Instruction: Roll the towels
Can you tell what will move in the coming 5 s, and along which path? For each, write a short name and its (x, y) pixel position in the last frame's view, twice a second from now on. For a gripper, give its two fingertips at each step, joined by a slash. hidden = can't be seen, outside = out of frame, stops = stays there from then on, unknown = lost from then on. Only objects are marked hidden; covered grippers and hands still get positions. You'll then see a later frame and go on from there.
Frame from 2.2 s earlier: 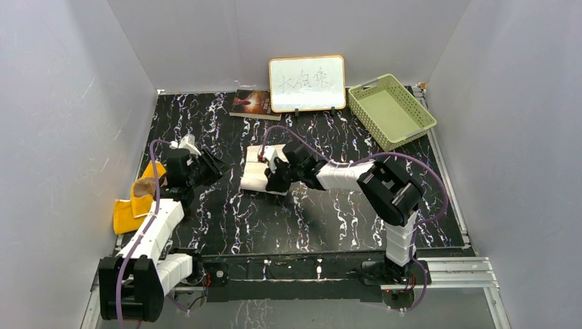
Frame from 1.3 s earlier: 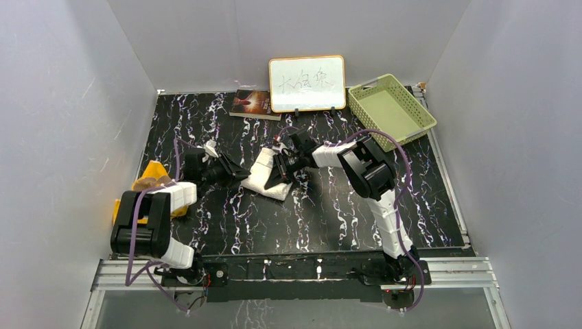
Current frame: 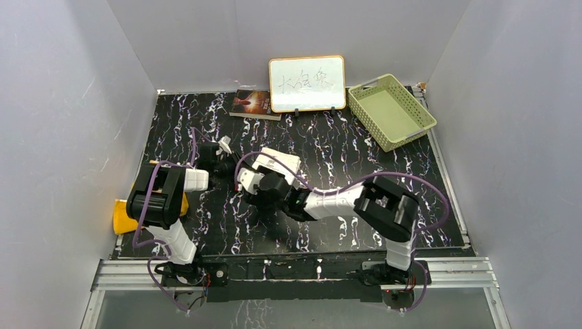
white towel: (275, 171) (275, 171) (271, 183) (268, 194) (270, 194) stops
robot's left gripper: (256, 174)/(258, 173) (256, 174)/(258, 173) (248, 186)/(249, 184) (233, 166)/(238, 163) (251, 180)/(255, 177) (261, 192)/(264, 189) (261, 188)/(264, 186) (263, 187)/(266, 185) (263, 187)/(267, 185) (260, 187)/(264, 185) (238, 168)/(242, 165)
robot's right gripper: (258, 191)/(266, 174) (265, 190)/(269, 181) (272, 189)/(275, 186) (270, 201)/(272, 198) (272, 203)/(274, 203) (269, 200)/(275, 202) (270, 190)/(282, 172) (273, 220)/(275, 195) (270, 214)/(270, 192) (272, 206)/(273, 198) (277, 200)/(279, 195)

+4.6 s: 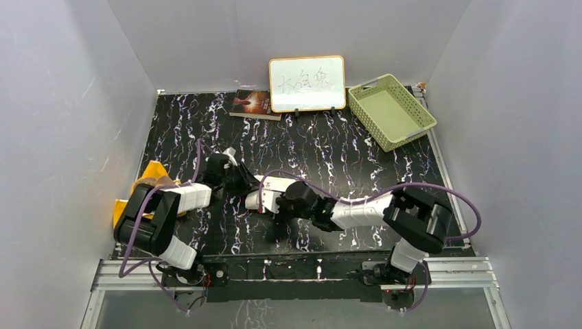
white towel: (271, 195) (274, 194) (273, 193) (273, 193) (274, 193) (273, 193) (274, 192) (278, 188) (284, 180) (288, 173) (290, 173)
robot's left gripper: (258, 187)/(262, 184) (239, 166)/(243, 163) (261, 174)/(266, 172) (268, 185)/(271, 183) (269, 183)/(273, 181) (270, 182)/(273, 180) (270, 181)/(274, 179) (257, 173)/(262, 170) (251, 176)/(257, 171) (276, 177)/(280, 171) (277, 170)/(283, 159)
robot's right gripper: (273, 206)/(274, 198) (275, 197)/(276, 194) (274, 194)/(276, 193) (270, 190)/(278, 188) (286, 152)/(304, 140) (273, 202)/(281, 174) (275, 205)/(277, 179) (276, 193)/(278, 185) (286, 173)/(292, 170) (284, 175)/(289, 175) (284, 175)/(289, 175)

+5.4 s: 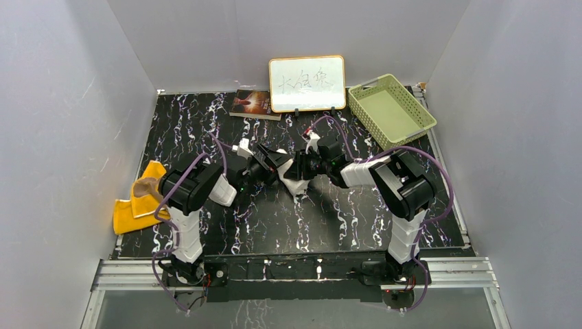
white towel: (291, 173) (289, 166) (283, 151) (277, 139) (279, 137) (278, 137) (277, 136) (279, 135) (283, 135) stops
robot's left gripper: (284, 167)/(291, 155) (286, 166)/(292, 159) (285, 131)/(290, 131) (285, 126)/(285, 128) (288, 126)/(286, 126) (288, 126)/(286, 125) (288, 125)/(285, 124) (290, 121)/(287, 121) (295, 121)/(291, 122) stops
robot's right gripper: (284, 176)/(289, 175) (277, 180)/(290, 175) (298, 157)/(312, 154) (297, 153)/(295, 148) (285, 168)/(281, 153) (273, 162)/(269, 146) (271, 165)/(269, 149) (283, 169)/(280, 155) (278, 181)/(268, 162) (282, 176)/(275, 153) (281, 171)/(275, 148)

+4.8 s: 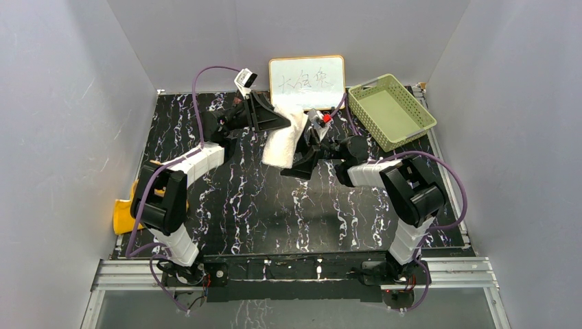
white towel: (284, 136) (285, 137) (284, 137) (285, 143) (286, 143) (284, 142) (293, 136) (347, 104) (381, 86) (377, 95) (374, 101)
robot's left gripper: (295, 121)/(292, 122) (296, 122)/(292, 122) (295, 125)/(292, 126) (296, 131)/(293, 131) (296, 130)/(294, 132) (293, 127)/(294, 131) (279, 119)/(289, 127) (233, 105)/(250, 102) (235, 121)/(251, 116) (236, 129)/(252, 124) (237, 134)/(254, 129)
robot's right gripper: (280, 171)/(274, 150) (284, 170)/(277, 145) (282, 164)/(275, 151) (289, 168)/(280, 153) (287, 160)/(280, 152) (280, 148)/(280, 145) (281, 144)/(282, 143) (355, 87)/(358, 90) (375, 103)/(378, 107) (365, 99)/(369, 106) (366, 96)/(376, 116)

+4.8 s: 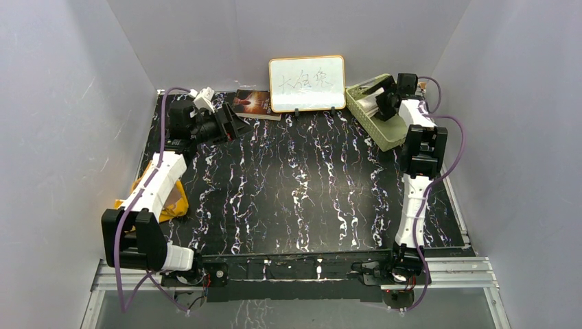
yellow and brown towel: (149, 199) (149, 199) (149, 199) (149, 199) (149, 199) (149, 199) (149, 199) (149, 199) (149, 199) (152, 197) (163, 192)
robot's left gripper: (237, 133)/(253, 128) (237, 139)/(254, 132) (238, 139)/(254, 133) (236, 143)/(254, 136) (224, 138)/(244, 129) (175, 144)/(197, 128) (152, 201)/(165, 177) (156, 212)/(166, 186) (142, 218)/(150, 192) (142, 216)/(145, 198) (150, 206)/(150, 205)
robot's right gripper: (365, 94)/(374, 113) (372, 101)/(383, 120) (375, 103)/(383, 117) (373, 104)/(376, 109) (366, 97)/(376, 117) (356, 78)/(373, 89) (283, 146)/(306, 143) (285, 161)/(309, 159) (275, 171)/(297, 168) (272, 169)/(294, 166) (274, 173)/(296, 170)

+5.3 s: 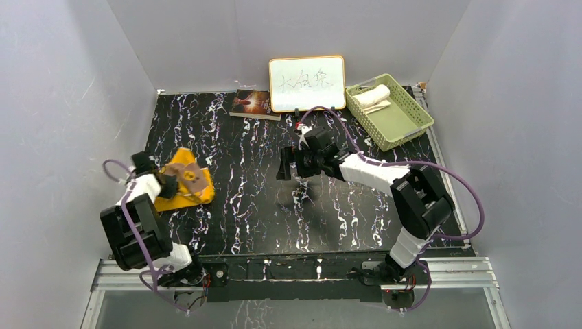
yellow and brown towel: (181, 183) (223, 158) (250, 168) (266, 174) (266, 174) (267, 174) (271, 178) (273, 183) stops
robot's left gripper: (176, 190)/(177, 189) (225, 145)/(226, 145) (228, 156)/(252, 149) (228, 161)/(245, 153) (245, 150)/(260, 145) (257, 147)/(258, 146) (203, 111)/(204, 110) (210, 182)/(216, 178) (209, 173)/(217, 166) (199, 185)/(215, 173) (197, 186)/(212, 173)
robot's right gripper: (277, 176)/(298, 173) (295, 160)/(317, 159) (292, 148)/(314, 147) (278, 167)/(300, 163) (283, 172)/(303, 168) (295, 172)/(297, 172) (338, 132)/(340, 132) (341, 156)/(363, 163) (321, 140)/(339, 141) (312, 148)/(326, 144) (308, 154)/(321, 148)

